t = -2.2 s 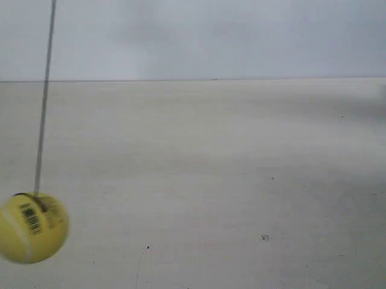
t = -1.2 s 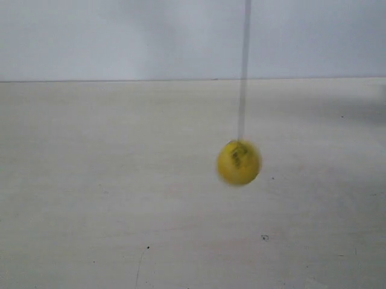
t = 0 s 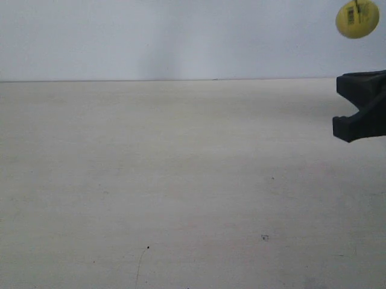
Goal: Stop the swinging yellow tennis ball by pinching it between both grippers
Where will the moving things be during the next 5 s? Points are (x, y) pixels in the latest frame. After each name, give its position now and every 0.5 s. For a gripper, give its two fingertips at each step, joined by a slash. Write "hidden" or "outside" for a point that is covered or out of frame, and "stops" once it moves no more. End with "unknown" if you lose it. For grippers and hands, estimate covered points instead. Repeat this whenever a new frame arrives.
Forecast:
yellow tennis ball: (357, 19) hidden (270, 144) (252, 150) (260, 136) (293, 106) (187, 193) (159, 210) (246, 129) (222, 149) (121, 274)
robot's left gripper: outside (26, 94)/(28, 96) (65, 130)/(67, 131) (79, 131)/(80, 133) (99, 161)/(100, 163) (102, 164)/(103, 167) (106, 167)/(107, 170) (107, 168)/(107, 171) (108, 169)/(108, 172) (113, 174)/(113, 176) (120, 187)/(120, 190)
robot's right gripper: (344, 81)/(344, 81) (289, 120)/(289, 120) (263, 150)/(263, 150) (253, 153)/(253, 153) (253, 155)/(253, 155) (246, 164)/(246, 164) (251, 167)/(251, 167) (248, 166)/(248, 166) (243, 170)/(243, 170) (243, 169)/(243, 169) (243, 167)/(243, 167)

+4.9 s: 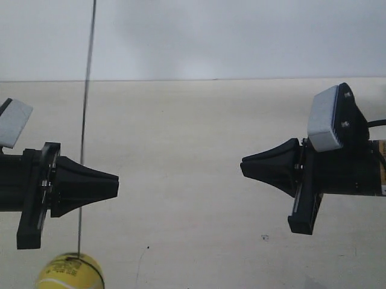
yellow tennis ball: (70, 285) (172, 238) (172, 194) (177, 189) (175, 189) (195, 191) (204, 196) (197, 186) (184, 188) (186, 188) (192, 188)
robot's left gripper: (117, 184)/(117, 187) (130, 199)/(130, 202) (132, 205)/(131, 208) (132, 206)/(132, 209) (132, 202)/(132, 205) (150, 194)/(150, 197) (150, 198)/(150, 201) (149, 201)/(149, 204) (150, 193)/(150, 196) (159, 192)/(159, 195) (171, 189)/(171, 192)
robot's right gripper: (243, 167)/(243, 167) (243, 167)/(243, 167) (243, 167)/(243, 167) (235, 175)/(235, 175) (234, 179)/(234, 179) (227, 182)/(227, 182) (226, 183)/(226, 183) (224, 186)/(224, 186) (211, 195)/(211, 195) (210, 192)/(210, 192) (212, 190)/(212, 190)

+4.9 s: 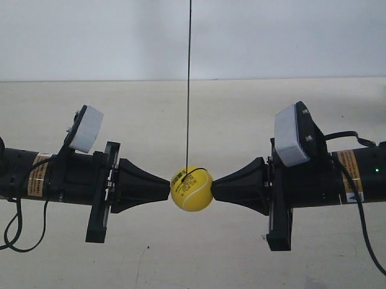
yellow tennis ball: (192, 188) (192, 187) (192, 187) (191, 188) (194, 189) (239, 224) (199, 204) (212, 205) (224, 210) (216, 205) (207, 199)
robot's right gripper: (212, 191)/(212, 191) (212, 189)/(212, 189) (212, 187)/(212, 187) (214, 188)/(214, 188) (217, 186)/(217, 186) (223, 179)/(223, 179) (224, 180)/(224, 180) (223, 183)/(223, 183) stops

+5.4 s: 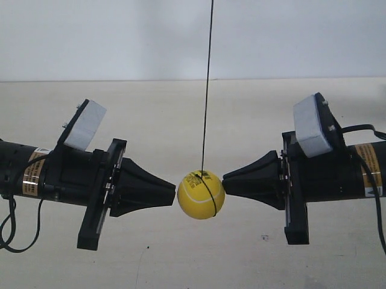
yellow tennis ball: (201, 195) (202, 196) (204, 198) (207, 200) (208, 200) (208, 200) (208, 201) (210, 203) (217, 210) (210, 214) (221, 215)
robot's left gripper: (175, 193)/(174, 196) (175, 192)/(175, 195) (175, 192)/(175, 195) (186, 204)/(186, 208) (187, 203)/(186, 206) (183, 199)/(183, 202) (181, 198)/(181, 200) (181, 198)/(181, 201) (174, 192)/(174, 195) (172, 200)/(172, 202) (172, 200)/(172, 203)
robot's right gripper: (224, 185)/(224, 185) (224, 185)/(224, 185) (225, 185)/(225, 185) (227, 185)/(227, 185) (227, 185)/(227, 185) (228, 185)/(228, 185) (229, 186)/(229, 186) (229, 186)/(229, 186) (230, 177)/(230, 177) (230, 179)/(230, 179) (230, 187)/(230, 187)

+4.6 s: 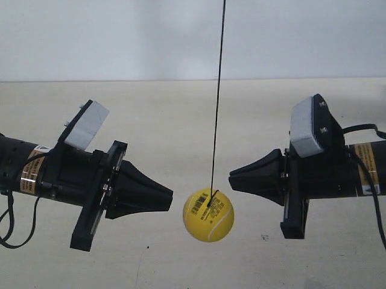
yellow tennis ball: (208, 215) (224, 215) (215, 218) (229, 203) (241, 202) (226, 210) (242, 216) (255, 223) (252, 231) (249, 238) (247, 245)
robot's left gripper: (172, 200)/(172, 202) (172, 200)/(172, 203) (174, 183)/(174, 186) outside outside stops
robot's right gripper: (230, 181)/(230, 181) (230, 188)/(230, 188) (226, 157)/(226, 157) outside outside outside outside outside outside outside outside

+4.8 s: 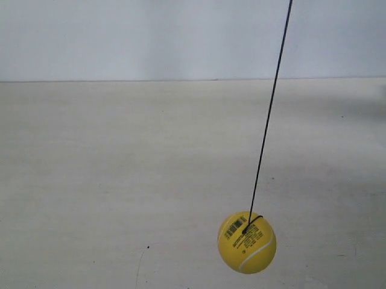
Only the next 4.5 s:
yellow tennis ball: (247, 243) (248, 247) (250, 252) (252, 257) (254, 250) (255, 256) (254, 261) (267, 256) (264, 269) (243, 257)

